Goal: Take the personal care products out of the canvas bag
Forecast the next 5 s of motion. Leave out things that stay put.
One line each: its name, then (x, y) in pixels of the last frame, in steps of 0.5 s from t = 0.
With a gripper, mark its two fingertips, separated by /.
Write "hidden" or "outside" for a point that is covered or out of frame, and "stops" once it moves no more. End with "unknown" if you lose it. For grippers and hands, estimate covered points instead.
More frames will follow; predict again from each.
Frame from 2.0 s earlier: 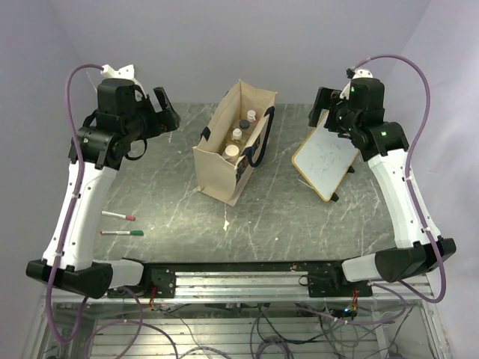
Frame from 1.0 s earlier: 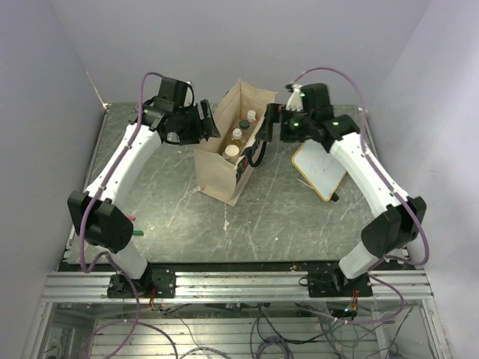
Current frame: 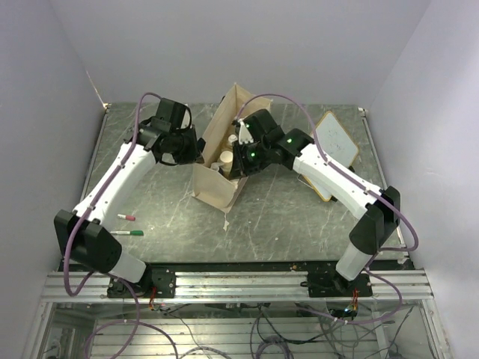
beige canvas bag: (229, 148) (218, 166) (218, 166) (217, 166) (223, 171) stops
orange bottle with blue top: (216, 177) (204, 199) stops
pale green bottle with cream cap: (227, 168) (216, 187) (216, 187) (215, 187) (214, 188) (214, 188) hidden hidden hidden hidden hidden
yellow soap bottle with white cap: (232, 152) (220, 171) (220, 171) (220, 171) (220, 171) hidden hidden hidden (220, 171) stops
robot's left gripper: (203, 161)/(203, 161) (187, 182)/(194, 180) (180, 195)/(198, 188) (183, 202)/(200, 192) (186, 217)/(192, 214) (187, 218)/(191, 215) stops
robot's right gripper: (231, 178)/(233, 177) (226, 200)/(229, 200) (221, 207)/(236, 203) (213, 212)/(231, 204) (218, 223)/(235, 217) (216, 204)/(236, 194) (197, 196)/(213, 187) (202, 202)/(215, 193) (194, 196)/(206, 188) (191, 194)/(202, 186) (191, 190)/(198, 184)

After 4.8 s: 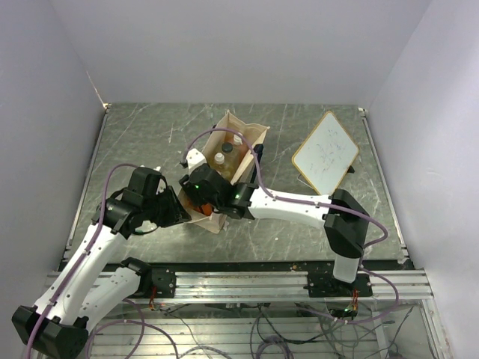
orange bottle with blue top: (202, 202) (202, 201) (201, 189) (219, 176) (269, 177) (295, 182) (290, 184) stops
robot's right gripper: (189, 193)/(201, 184) (195, 188)/(200, 185) (194, 172)/(201, 168) (207, 141)/(215, 138) (287, 128)/(296, 128) (301, 162)/(308, 163) (289, 169)/(296, 169) (287, 168)/(308, 167) (280, 166)/(308, 165) (198, 185)/(223, 168) (204, 190)/(228, 175)

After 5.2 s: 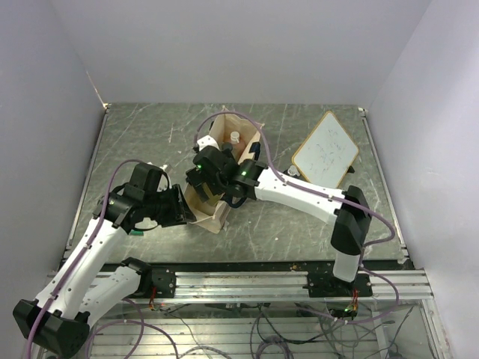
pale green bottle with cream cap: (214, 188) (214, 188) (214, 188) (213, 188) (214, 186) (222, 169) (259, 163) (289, 200) (301, 199) (307, 197) (307, 197)
robot's left gripper: (186, 221)/(195, 218) (186, 220)/(195, 217) (186, 219)/(196, 217) (185, 219)/(195, 216) (183, 220)/(197, 216) (179, 220)/(196, 215) (177, 221)/(194, 216) stops
robot's right gripper: (202, 190)/(227, 176) (206, 184)/(229, 174) (205, 190)/(225, 181) (208, 193)/(225, 186) (205, 189)/(223, 182) (219, 164)/(237, 166) (253, 152)/(271, 157) (283, 198)/(303, 200) (296, 197)/(316, 200) stops

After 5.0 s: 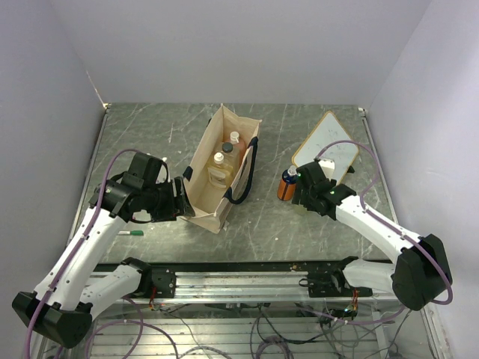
yellow soap bottle with white cap: (220, 171) (220, 171) (220, 171) (220, 171) (220, 171) (220, 173) (218, 174) (216, 174) (217, 175) (222, 158) (239, 174)
robot's right gripper: (299, 197)/(318, 201) (297, 191)/(321, 197) (296, 179)/(322, 185) (230, 147)/(253, 141) (214, 177)/(232, 164) (216, 179)/(232, 165) (209, 180)/(225, 168) (209, 175)/(218, 168) (210, 174)/(221, 169) (221, 153)/(230, 156) (244, 127)/(251, 133)

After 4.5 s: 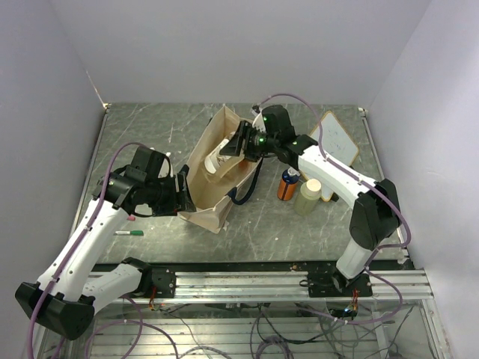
yellow soap bottle with white cap: (222, 158) (240, 175) (259, 193) (267, 205) (271, 200) stops
robot's right gripper: (221, 152)/(230, 156) (247, 126)/(254, 132) (282, 168)/(293, 169) (261, 200)/(273, 196) (265, 198)/(277, 193) (264, 199)/(276, 194) (258, 185)/(278, 178) (241, 155)/(263, 145) (219, 153)/(237, 142) (219, 160)/(237, 148) (223, 167)/(240, 155)

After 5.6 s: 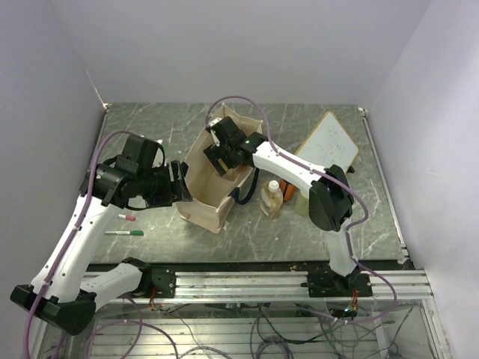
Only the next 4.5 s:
clear bottle with yellow label and dark cap: (228, 162) (227, 163) (226, 164) (226, 165) (223, 165) (221, 167) (220, 169) (233, 155) (240, 151) (254, 163)
robot's left gripper: (172, 203)/(191, 198) (169, 201)/(188, 195) (174, 203)/(192, 196) (177, 200)/(194, 191) (175, 203)/(191, 192) (167, 208)/(185, 200) (163, 207)/(182, 200) (163, 210)/(182, 204) (168, 207)/(187, 201) (170, 207)/(188, 202)
robot's right gripper: (221, 169)/(239, 156) (218, 172)/(229, 163) (213, 177)/(226, 165) (212, 173)/(226, 160) (210, 167)/(224, 156) (214, 166)/(223, 160) (216, 165)/(226, 161) (231, 145)/(241, 147) (244, 141)/(251, 146) (257, 151)/(265, 151)

